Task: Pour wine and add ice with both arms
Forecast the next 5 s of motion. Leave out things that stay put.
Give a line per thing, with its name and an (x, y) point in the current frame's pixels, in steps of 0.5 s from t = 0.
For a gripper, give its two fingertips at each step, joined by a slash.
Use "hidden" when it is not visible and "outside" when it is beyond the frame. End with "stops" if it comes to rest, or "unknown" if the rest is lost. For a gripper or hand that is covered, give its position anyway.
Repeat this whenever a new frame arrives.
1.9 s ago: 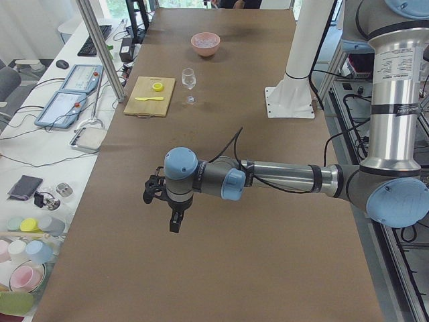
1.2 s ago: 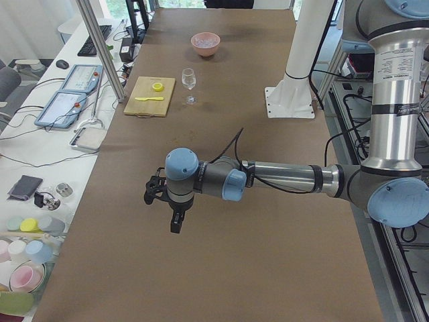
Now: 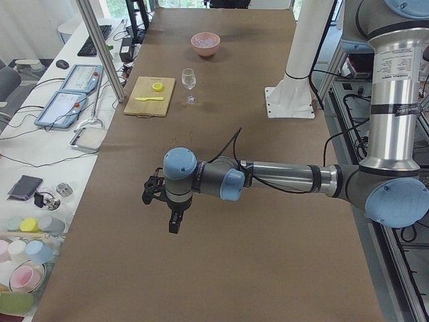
robot's left gripper: (176, 229)/(183, 206) (175, 226)/(181, 203) (167, 196)/(176, 175) (170, 154)/(173, 135) (184, 135)/(183, 120) (195, 138)/(192, 125) (197, 150)/(192, 138) (192, 156)/(186, 144) (188, 159)/(182, 147) (187, 165)/(181, 153) (186, 168)/(179, 157)

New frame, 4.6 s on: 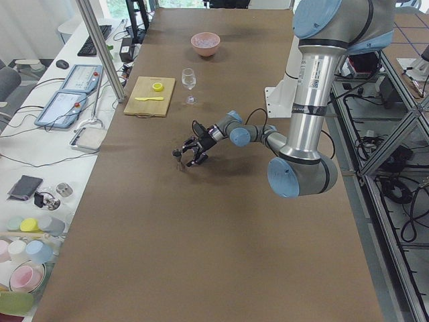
steel jigger measuring cup: (178, 159) (178, 159) (178, 159) (178, 159) (178, 159) (178, 159) (178, 158) (175, 137) (174, 119) (175, 103) (177, 87)
robot's left gripper: (187, 166)/(180, 154) (185, 168)/(178, 157) (183, 169)/(177, 158) (181, 169)/(175, 158) (178, 167)/(174, 160) (177, 167)/(173, 161) (174, 164)/(172, 161) (171, 143)/(170, 139) (170, 125)/(169, 122) (168, 110)/(168, 107) (168, 94)/(168, 91)

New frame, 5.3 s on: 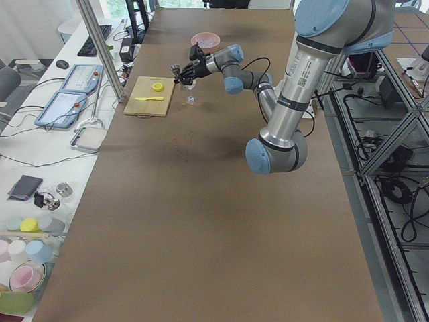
steel jigger measuring cup: (178, 76) (190, 71) (195, 69) (196, 70) (195, 69) (195, 68) (194, 68) (193, 67) (191, 67) (189, 66) (187, 66)
robot's left gripper: (174, 83)/(175, 80) (189, 73)/(191, 71) (192, 71)/(194, 69) (191, 74)/(194, 72) (194, 77)/(197, 76) (194, 75)/(196, 74) (191, 73)/(194, 72) (189, 72)/(192, 72) (189, 72)/(192, 72) (184, 71)/(187, 72) (178, 67)/(181, 69)

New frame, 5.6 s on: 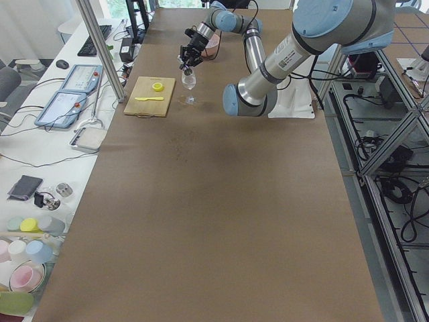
steel jigger measuring cup: (184, 65) (187, 65) (185, 66) (175, 71) (166, 78) (163, 97) (159, 116) (159, 130) (161, 136) (163, 143) (167, 147)
robot's left gripper: (181, 70)/(184, 72) (184, 71)/(187, 73) (183, 69)/(187, 70) (173, 74)/(176, 74) (160, 83)/(163, 82) (153, 104)/(155, 102) (154, 125)/(156, 122) (155, 139)/(155, 135) (159, 145)/(159, 141) (160, 150)/(159, 146) (163, 151)/(163, 147)

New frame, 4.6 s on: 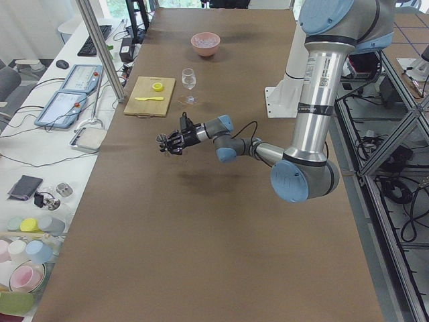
steel jigger measuring cup: (164, 145) (169, 147) (171, 149) (172, 150) (173, 153) (174, 155) stops
robot's left gripper: (160, 151)/(160, 147) (164, 151)/(164, 148) (167, 155)/(167, 152) (168, 155)/(167, 152) (168, 158)/(168, 154) (169, 158)/(169, 155) (170, 160)/(169, 152) (171, 161)/(170, 150) (173, 161)/(173, 147) (181, 164)/(181, 150) (187, 157)/(187, 142)

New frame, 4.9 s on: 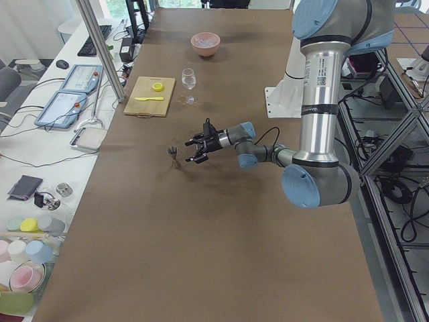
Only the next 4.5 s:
robot's left gripper: (186, 159)/(186, 144) (196, 143)/(196, 128) (188, 136)/(191, 123) (161, 141)/(169, 130) (136, 173)/(151, 160) (137, 195)/(150, 178) (136, 195)/(145, 177) stops
robot's right gripper: (204, 9)/(206, 5) (204, 9)/(206, 5) (203, 14)/(203, 9) (204, 24)/(203, 18) (204, 33)/(203, 27) (203, 36)/(202, 29) (200, 43)/(199, 36) (201, 44)/(201, 37) (207, 45)/(206, 39) (207, 46)/(207, 40)

